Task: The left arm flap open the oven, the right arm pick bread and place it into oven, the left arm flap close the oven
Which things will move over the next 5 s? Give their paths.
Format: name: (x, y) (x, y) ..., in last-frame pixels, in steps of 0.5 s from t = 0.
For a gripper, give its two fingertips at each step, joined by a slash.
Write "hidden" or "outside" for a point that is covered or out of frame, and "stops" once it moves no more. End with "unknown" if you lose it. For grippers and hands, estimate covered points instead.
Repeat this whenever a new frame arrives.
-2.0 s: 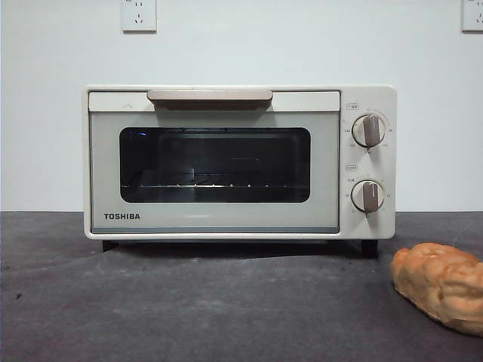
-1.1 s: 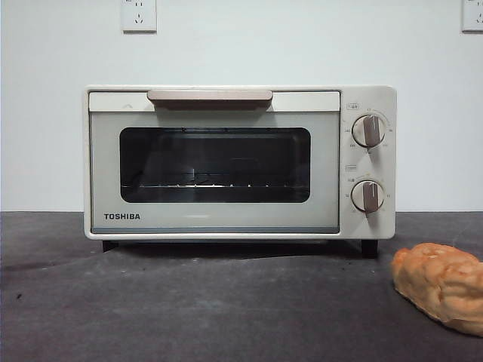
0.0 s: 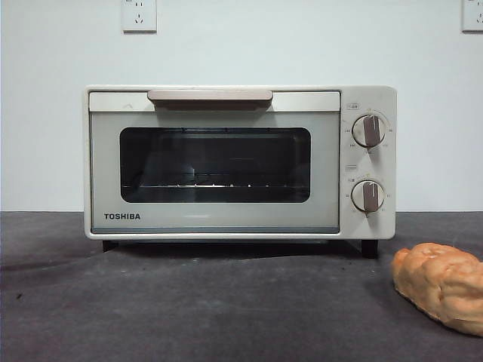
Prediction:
golden bread loaf: (445, 288) (445, 288) (445, 288) (444, 285) (444, 226) (450, 117) (458, 39) (462, 34) stops
oven door with glass window: (214, 161) (214, 161) (214, 161) (214, 161) (214, 161) (214, 161) (214, 161) (214, 161) (212, 167) (206, 181) (203, 232)
left gripper: outside outside outside outside outside outside (170, 70)/(175, 65) (189, 92)/(194, 88) (196, 111)/(202, 106) (204, 157)/(211, 150) (201, 170)/(209, 164)
right gripper: outside (471, 25)/(481, 26) (418, 208)/(481, 206) (399, 274)/(476, 258) (408, 218)/(465, 203) (425, 113)/(473, 102) (444, 38)/(481, 30) (454, 34)/(481, 26) stops

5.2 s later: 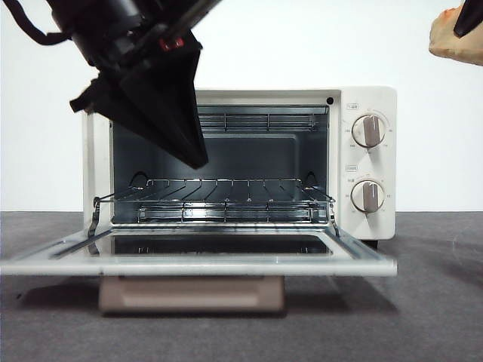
golden bread loaf: (463, 35) (452, 50) (348, 59) (247, 148) (256, 167) (255, 174) stops
left gripper: (197, 167)/(206, 161) (95, 75)/(102, 69) outside outside outside outside outside outside outside (12, 157)/(19, 150) (28, 227)/(36, 221)
right gripper: (457, 35)/(481, 28) (437, 47)/(481, 47) (306, 48)/(388, 65) (224, 133)/(272, 147) (239, 148)/(280, 163) (232, 144)/(284, 165) (232, 111)/(290, 136) (267, 44)/(327, 79) (329, 8)/(383, 36) (359, 0)/(409, 23) (364, 0)/(414, 28)

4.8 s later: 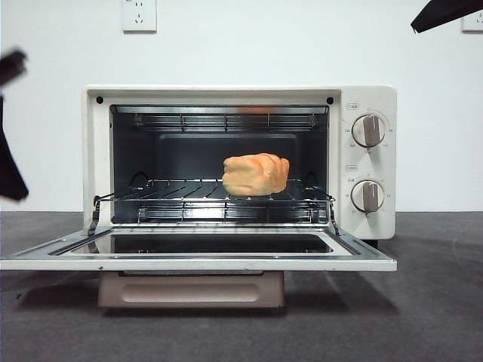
golden bread loaf: (256, 175) (256, 175) (256, 174) (257, 170) (257, 163) (255, 163) (254, 168) stops
oven door with glass window: (202, 257) (202, 257) (203, 256) (203, 238) (205, 195) (212, 161) stops
left gripper: (20, 200)/(27, 194) (39, 260)/(45, 254) (46, 274)/(54, 267) (57, 264)/(64, 256) (71, 229)/(76, 222) (83, 172)/(87, 165) (69, 96)/(73, 91) (24, 2)/(29, 0) outside outside outside
right gripper: (364, 0)/(414, 28) (364, 0)/(414, 28) (364, 0)/(413, 28) (364, 0)/(413, 28) (364, 0)/(413, 28) (364, 0)/(413, 27) (362, 0)/(411, 24) (359, 0)/(408, 22) (352, 0)/(401, 16) (340, 0)/(389, 5) (336, 0)/(384, 2)

